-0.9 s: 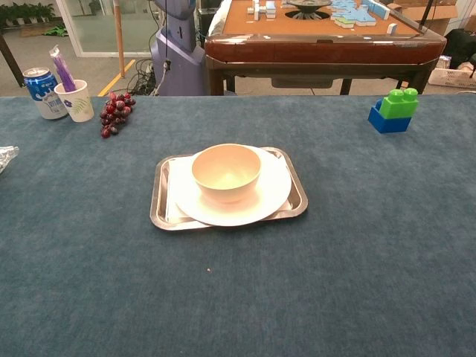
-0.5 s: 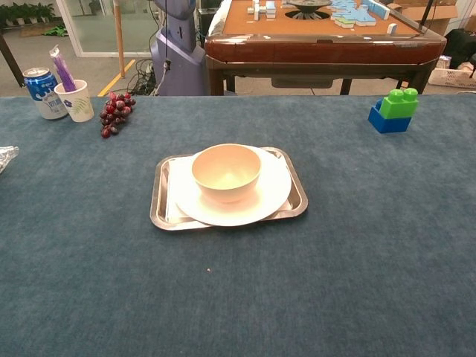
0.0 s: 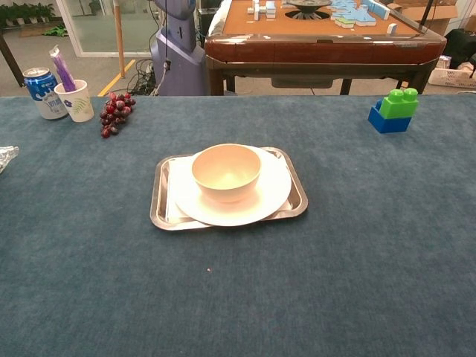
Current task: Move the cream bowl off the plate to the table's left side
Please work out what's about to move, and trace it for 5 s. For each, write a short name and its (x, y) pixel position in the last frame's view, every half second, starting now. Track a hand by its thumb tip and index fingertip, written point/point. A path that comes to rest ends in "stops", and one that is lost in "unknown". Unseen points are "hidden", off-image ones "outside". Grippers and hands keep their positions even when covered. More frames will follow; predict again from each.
cream bowl: (226, 173) (226, 173) (226, 173) (226, 173) (226, 173) (226, 173) (226, 173) (226, 173) (226, 173) (224, 174) (210, 170)
white five-fingered robot hand: outside (15, 200)/(56, 148) (127, 213)/(165, 167) (173, 199)/(199, 163) (181, 196)/(203, 165) (190, 200)/(209, 171) (197, 203)/(211, 177) (202, 205)/(211, 183) (206, 203)/(210, 185) (207, 196)/(207, 186) (207, 192)/(205, 182)

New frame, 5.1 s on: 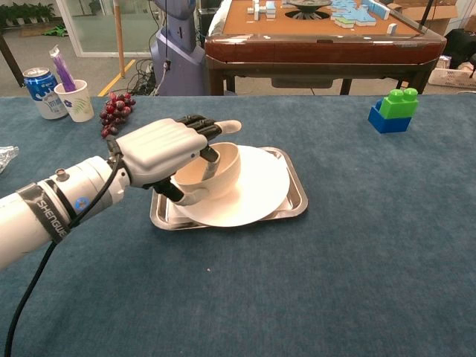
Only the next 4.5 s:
cream bowl: (207, 170) (199, 160) (177, 143) (131, 132) (101, 139) (92, 156) stops
white five-fingered robot hand: (207, 191)/(205, 181) (202, 186)/(197, 176) (178, 169)/(172, 158) (131, 157)/(127, 146) (98, 162)/(95, 150) (81, 168)/(87, 152) (55, 165)/(84, 132) (27, 160)/(57, 123) outside outside

